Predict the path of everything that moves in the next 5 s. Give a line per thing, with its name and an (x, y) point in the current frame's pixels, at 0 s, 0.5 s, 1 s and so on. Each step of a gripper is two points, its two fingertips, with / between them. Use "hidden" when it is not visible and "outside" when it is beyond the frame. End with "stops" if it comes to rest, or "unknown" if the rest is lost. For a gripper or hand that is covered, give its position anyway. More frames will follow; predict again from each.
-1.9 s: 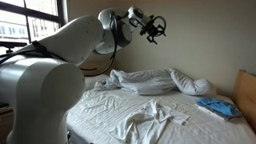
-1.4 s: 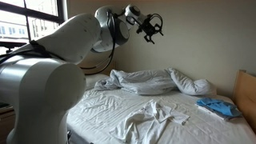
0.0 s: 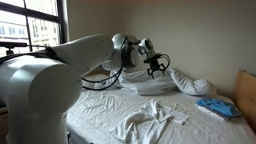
gripper: (164, 76)/(154, 79) (166, 85)/(155, 87) (168, 98)/(157, 97) (182, 103)/(170, 102) (183, 109)/(171, 106) (186, 111)/(175, 106) (190, 116)/(179, 110) (189, 123)/(178, 116) (188, 126)/(178, 118) (187, 127)/(176, 118) (186, 127)/(176, 118)

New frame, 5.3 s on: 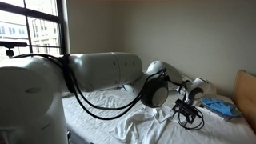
gripper: (185, 125)/(174, 117) (185, 122)/(175, 115) (194, 131)/(183, 123) (203, 142)/(190, 131) (205, 142)/(191, 132) (199, 142)/(186, 133) (199, 142)/(186, 133) (198, 140)/(185, 132) (189, 128)/(177, 122) (188, 122)/(177, 116) (182, 119)/(172, 113)

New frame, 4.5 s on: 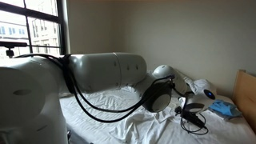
gripper: (187, 122)/(176, 115) (182, 120)/(172, 113) (182, 122)/(172, 115) (185, 121)/(175, 115) (187, 125)/(176, 118) (183, 126)/(173, 118) (179, 124)/(170, 117) (177, 123)/(173, 120) (174, 122)/(173, 121) (174, 121)/(173, 120) (170, 117)/(169, 116)

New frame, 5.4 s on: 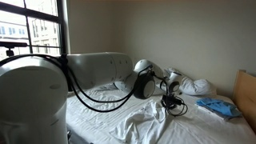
white shirt: (142, 122) (142, 122) (141, 122) (140, 122) (139, 123) (137, 123) (136, 124) (136, 124) (137, 124) stops
gripper: (167, 112)/(166, 112) (168, 107)/(167, 106) (169, 103)/(168, 103) (160, 101)/(159, 101) (150, 103)/(149, 102) (144, 104)/(143, 104) (142, 109)/(141, 109) (145, 111)/(140, 110) (154, 112)/(145, 110) (156, 113)/(146, 111) (158, 112)/(148, 110)

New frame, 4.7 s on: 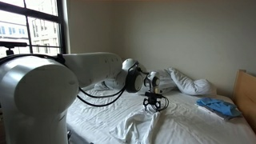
gripper: (156, 113)/(146, 111) (158, 111)/(148, 108) (159, 101)/(149, 100) (161, 100)/(151, 98) (159, 104)/(149, 100) (157, 109)/(148, 104) (155, 113)/(147, 108) (155, 115)/(147, 111) (150, 120)/(143, 114) (153, 127)/(145, 120) (160, 131)/(152, 125)

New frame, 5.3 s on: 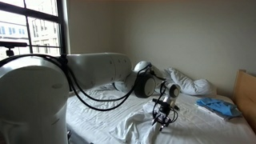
gripper: (160, 131)/(153, 126) (157, 129)/(155, 127) (152, 120)/(151, 120) (145, 111)/(144, 111) (138, 113)/(137, 113) (131, 121)/(129, 119) (140, 122)/(133, 117) (152, 118)/(143, 111) (152, 118)/(145, 110) (159, 115)/(150, 109) (165, 107)/(155, 103)

